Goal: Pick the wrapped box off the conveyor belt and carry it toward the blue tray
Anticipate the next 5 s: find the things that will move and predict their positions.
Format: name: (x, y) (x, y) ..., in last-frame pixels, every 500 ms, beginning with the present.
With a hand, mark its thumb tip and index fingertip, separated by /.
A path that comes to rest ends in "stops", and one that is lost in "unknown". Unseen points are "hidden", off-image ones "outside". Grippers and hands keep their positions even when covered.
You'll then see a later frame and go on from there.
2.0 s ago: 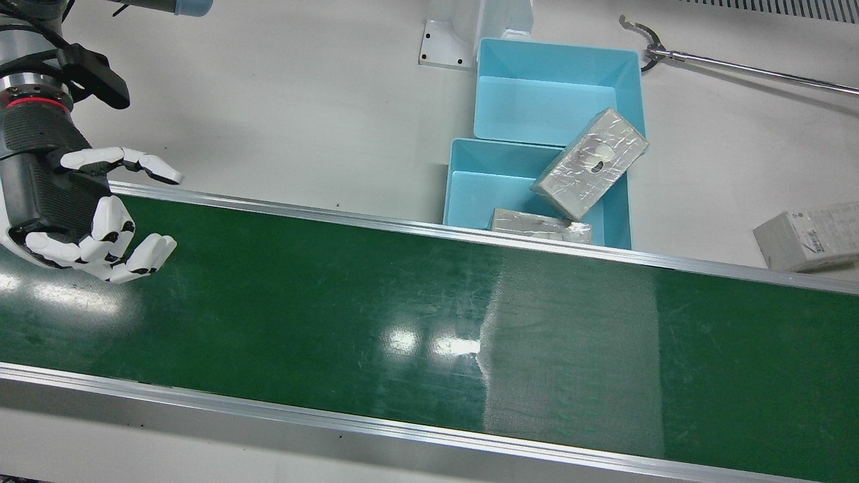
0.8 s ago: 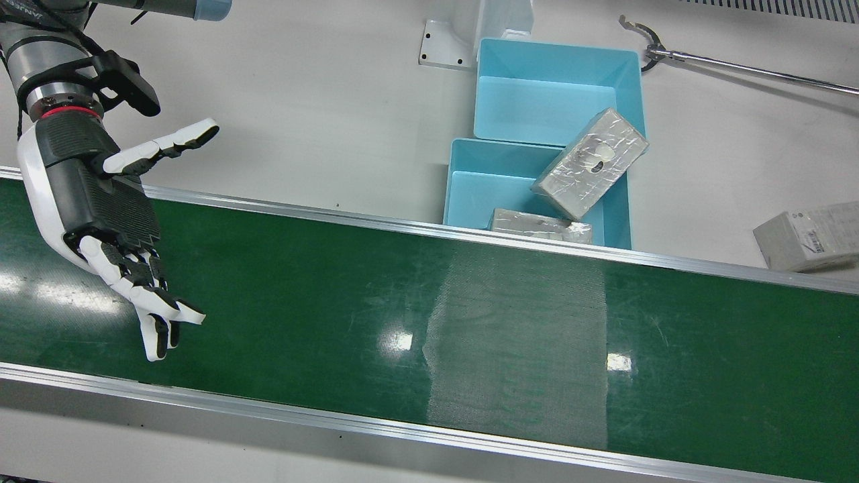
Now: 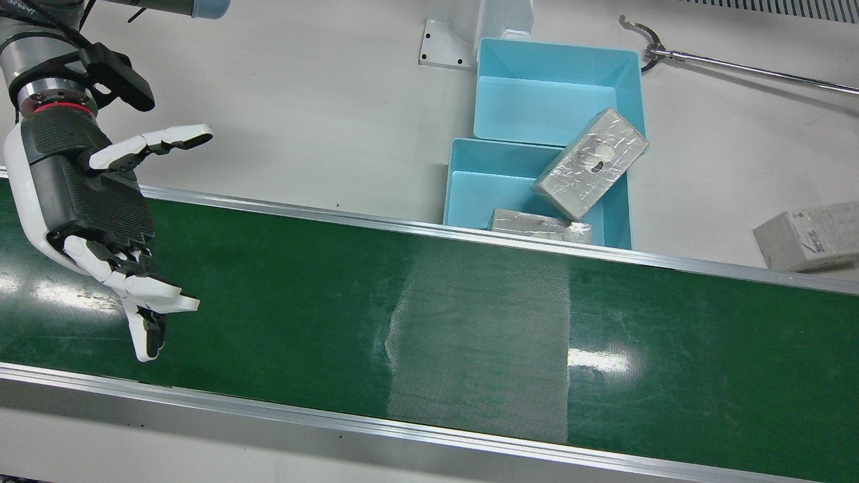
large wrapped box: hidden hidden hidden hidden hidden (858, 370) (852, 368) (844, 365) (836, 361) (826, 356) (813, 350)
metal reacher tool with claw: (732, 66) (732, 66) (732, 66) (732, 66) (732, 66) (732, 66) (732, 66) (733, 63) (740, 41) (737, 69) (732, 90)
white and black robot hand: (211, 133)/(197, 305) (214, 133)/(202, 303) (216, 134)/(206, 301) (218, 135)/(209, 300) (216, 138)/(209, 304) (214, 141)/(209, 309) (216, 142)/(212, 311) (219, 142)/(215, 312) (219, 141)/(215, 311) (220, 139)/(216, 310) (210, 142)/(199, 309)

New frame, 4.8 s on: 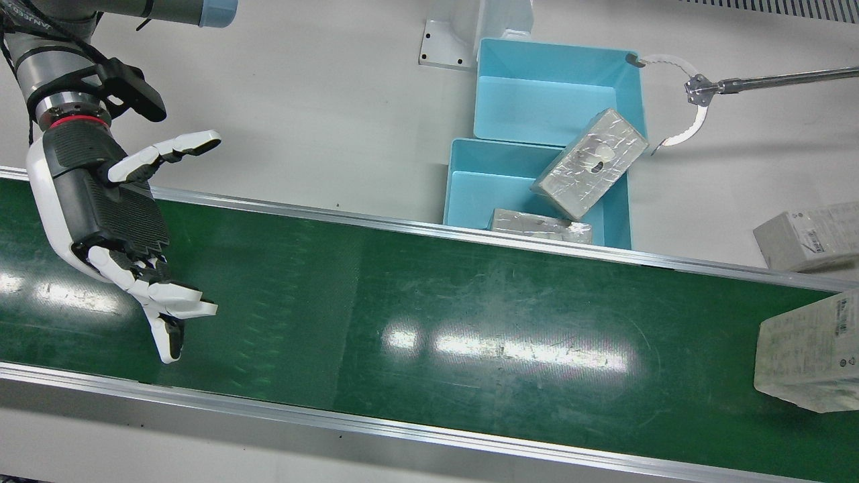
large wrapped box: (821, 353) (805, 348) (789, 343) (772, 338) (745, 335) (718, 331) (692, 328) (665, 324) (638, 320) (612, 316) (585, 312)
small wrapped box with round logo: (591, 164) (590, 165) (590, 165) (589, 166) (598, 166) (599, 153) (584, 113) (569, 80) (551, 88) (533, 96) (528, 98)
metal reacher tool with claw: (734, 86) (731, 95) (727, 104) (724, 112) (724, 119) (742, 105) (792, 53) (829, 10) (784, 27) (739, 43) (726, 48)
white and black robot hand: (220, 138)/(216, 310) (200, 147)/(181, 307) (180, 155)/(146, 305) (160, 163)/(111, 302) (234, 158)/(191, 312) (282, 152)/(245, 317) (278, 144)/(244, 312) (275, 138)/(242, 307) (270, 133)/(238, 304) (266, 129)/(234, 301) (266, 139)/(234, 283)

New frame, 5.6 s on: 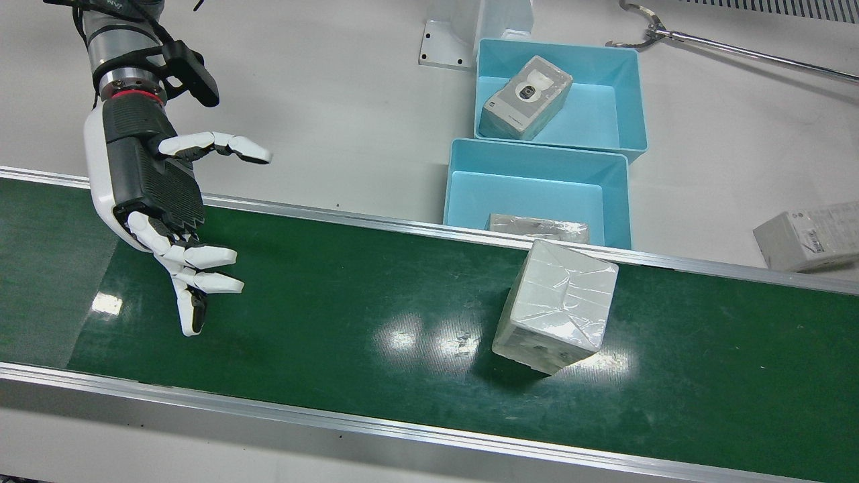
large wrapped box: (556, 307) (528, 303) (501, 299) (473, 295) (444, 291) (415, 288) (388, 284) (360, 280) (345, 276) (341, 273) (335, 250)
white and black robot hand: (270, 157)/(236, 256) (270, 150)/(235, 276) (271, 144)/(234, 295) (271, 137)/(232, 315) (296, 159)/(262, 324) (314, 175)/(283, 331) (327, 187)/(299, 336) (339, 198)/(314, 340) (342, 210)/(333, 338) (336, 222)/(356, 330) (327, 215)/(352, 290)

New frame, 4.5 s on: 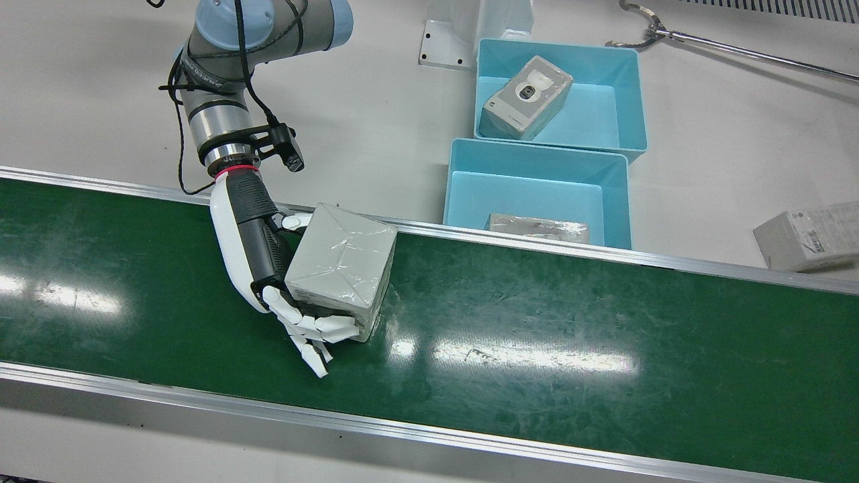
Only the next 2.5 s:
large wrapped box: (341, 272) (334, 247) (403, 171) (473, 94) (501, 109) (529, 128)
white and black robot hand: (336, 223)/(358, 329) (326, 215)/(352, 286) (391, 133)/(416, 214) (457, 50)/(481, 141) (487, 36)/(514, 141) (516, 24)/(546, 145)

